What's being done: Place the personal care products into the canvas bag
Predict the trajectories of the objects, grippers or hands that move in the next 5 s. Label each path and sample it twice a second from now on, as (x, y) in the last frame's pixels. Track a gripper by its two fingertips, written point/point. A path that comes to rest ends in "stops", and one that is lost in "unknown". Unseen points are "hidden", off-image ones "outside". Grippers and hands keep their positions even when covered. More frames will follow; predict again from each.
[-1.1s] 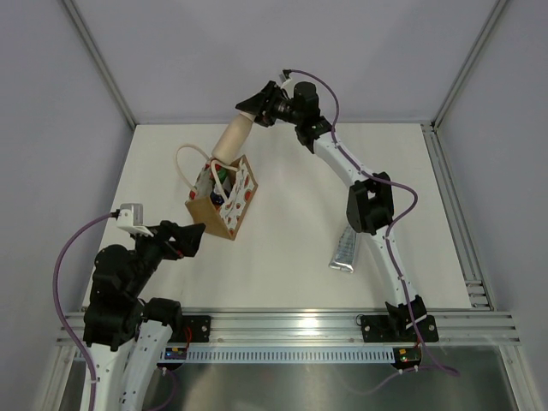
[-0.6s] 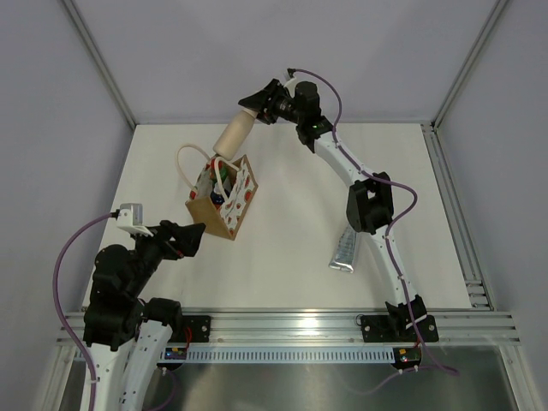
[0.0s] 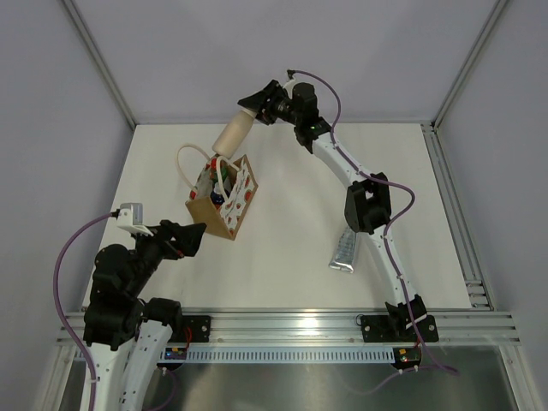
beige bottle: (234, 134) (233, 140) (242, 141) (243, 147) (240, 155) (231, 167) (233, 179) (230, 178) stops
robot's right gripper: (239, 103)/(244, 110) (237, 110)/(242, 117) (246, 109)/(250, 117) (245, 115)/(250, 122) (235, 125)/(242, 128) (217, 138)/(225, 135) (218, 164)/(224, 156) (209, 150)/(218, 128) (316, 189)/(310, 157) (373, 264)/(355, 239) (357, 248)/(340, 228)

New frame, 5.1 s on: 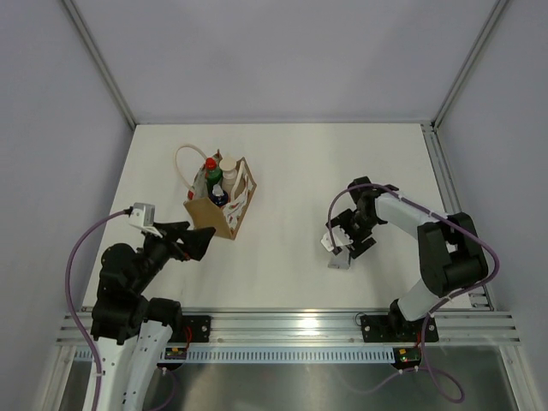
silver tube: (343, 245) (323, 213) (304, 204) (305, 204) (307, 209) (297, 210) (249, 192) (195, 174) (196, 177) (202, 183) (204, 184)
robot's left gripper: (189, 222)/(213, 227) (201, 210)/(221, 212) (254, 191)/(274, 205) (269, 179)/(288, 199) (295, 197)/(296, 200) (291, 201)/(292, 204) (243, 184)/(245, 186) (183, 163)/(187, 164) (184, 161)/(187, 161) (204, 181)/(207, 182) (183, 165)/(212, 170)
robot's right gripper: (356, 248)/(340, 229) (330, 218)/(329, 212) (306, 212)/(305, 208) (305, 210)/(303, 206) (301, 216)/(299, 211) (304, 222)/(295, 203) (313, 208)/(308, 187) (316, 211)/(315, 190) (317, 214)/(318, 195) (318, 216)/(320, 197) (329, 178)/(349, 160)

